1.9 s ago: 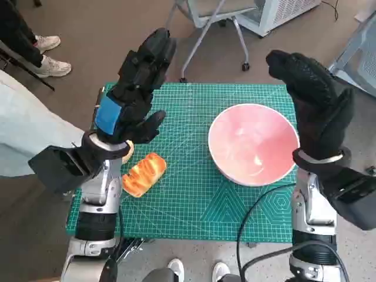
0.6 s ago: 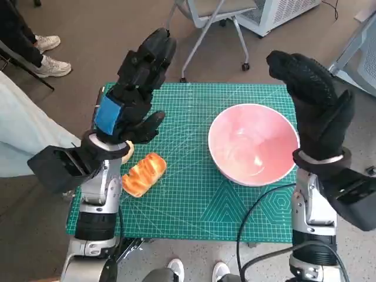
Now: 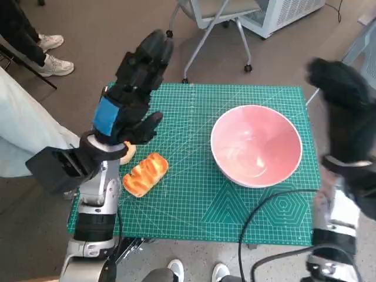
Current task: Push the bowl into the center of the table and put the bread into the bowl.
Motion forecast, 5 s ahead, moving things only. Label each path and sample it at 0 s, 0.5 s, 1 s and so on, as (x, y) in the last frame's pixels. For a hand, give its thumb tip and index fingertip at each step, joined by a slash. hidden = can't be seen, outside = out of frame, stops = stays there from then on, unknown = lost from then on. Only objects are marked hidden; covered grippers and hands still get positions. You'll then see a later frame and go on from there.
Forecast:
pink bowl: (253, 145) (253, 145) (253, 145) (253, 145) (244, 145) (229, 144) (216, 144) (212, 144) stops
left robot hand: (160, 115)/(170, 41) (157, 116)/(166, 42) (154, 115)/(162, 41) (149, 117)/(155, 43) (144, 120)/(147, 46) (139, 122)/(140, 49) (136, 124)/(134, 52) (136, 124)/(134, 53) (138, 125)/(137, 54) (140, 124)/(141, 52) (142, 123)/(146, 46)
right robot hand: (375, 103)/(312, 63) (375, 120)/(349, 93) (359, 122)/(330, 110) (334, 121)/(306, 116) (313, 116)/(286, 112) (298, 108)/(271, 105) (286, 99)/(260, 98) (289, 90)/(262, 89) (312, 75)/(269, 64) (331, 72)/(268, 50) (330, 84)/(255, 57)

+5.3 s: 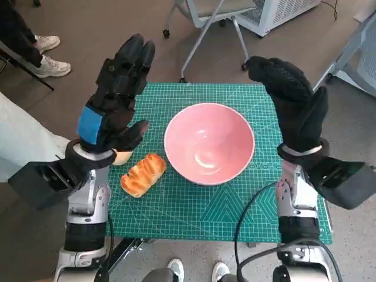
long golden bread: (143, 175) (143, 175) (143, 175) (143, 175) (143, 175) (143, 175) (143, 175) (144, 174) (146, 174) (139, 174) (130, 157)
left robot hand: (146, 123)/(151, 43) (142, 130)/(148, 58) (135, 149)/(144, 86) (125, 183)/(142, 129) (127, 190)/(149, 143) (133, 193)/(150, 154) (139, 192)/(153, 158) (144, 190)/(157, 157) (145, 189)/(159, 157) (137, 190)/(152, 159) (128, 180)/(142, 140)
right robot hand: (323, 89)/(250, 61) (330, 90)/(255, 60) (340, 91)/(263, 59) (351, 92)/(273, 59) stops

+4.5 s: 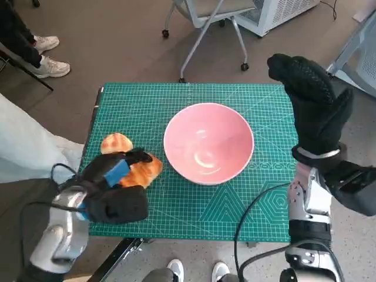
long golden bread: (139, 174) (130, 157) (128, 136) (165, 125) (205, 124) (219, 129) (216, 142) (211, 149) stops
left robot hand: (137, 190)/(152, 159) (128, 180)/(142, 140) (125, 165)/(140, 119) (157, 154)/(180, 110) (194, 150)/(222, 111) (209, 150)/(235, 114) (206, 159)/(235, 124) (184, 166)/(221, 119) (141, 166)/(177, 105) (110, 167)/(141, 103) (104, 165)/(132, 107)
right robot hand: (349, 90)/(271, 59) (349, 91)/(271, 59) (349, 92)/(271, 60) (350, 93)/(271, 60) (351, 94)/(272, 61) (355, 97)/(276, 64) (358, 100)/(280, 67) (354, 98)/(277, 67) (352, 96)/(276, 66) (346, 94)/(270, 65) (343, 94)/(267, 66)

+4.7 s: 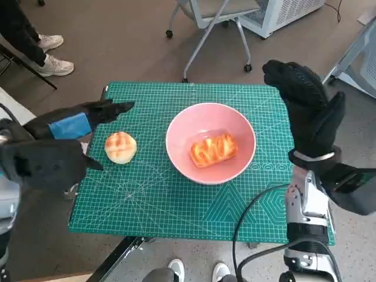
round bread bun: (119, 148) (119, 148) (119, 148) (119, 148) (119, 148) (119, 143) (120, 134) (125, 119) (158, 106) (202, 117) (209, 128)
left robot hand: (103, 168)/(133, 105) (105, 164)/(130, 109) (107, 159)/(127, 113) (113, 163)/(133, 126) (113, 161)/(134, 132) (114, 156)/(135, 130) (114, 148)/(135, 123) (118, 132)/(141, 107) (147, 118)/(175, 91) (188, 126)/(221, 103) (197, 136)/(233, 113)
right robot hand: (341, 94)/(267, 66) (343, 94)/(268, 66) (345, 94)/(269, 66) (347, 95)/(271, 66) (348, 96)/(272, 67) (348, 97)/(273, 68) (350, 97)/(273, 68) (350, 97)/(274, 68) (347, 96)/(272, 68) stops

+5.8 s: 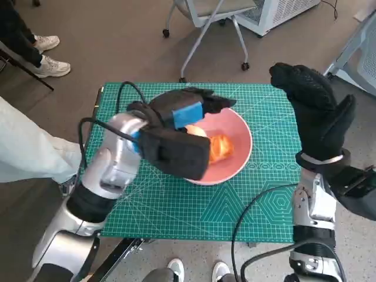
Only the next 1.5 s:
left robot hand: (191, 146)/(236, 102) (188, 134)/(215, 75) (184, 122)/(195, 49) (182, 113)/(179, 27)
right robot hand: (351, 97)/(273, 69) (354, 94)/(273, 65) (356, 92)/(273, 62) (358, 90)/(273, 59)

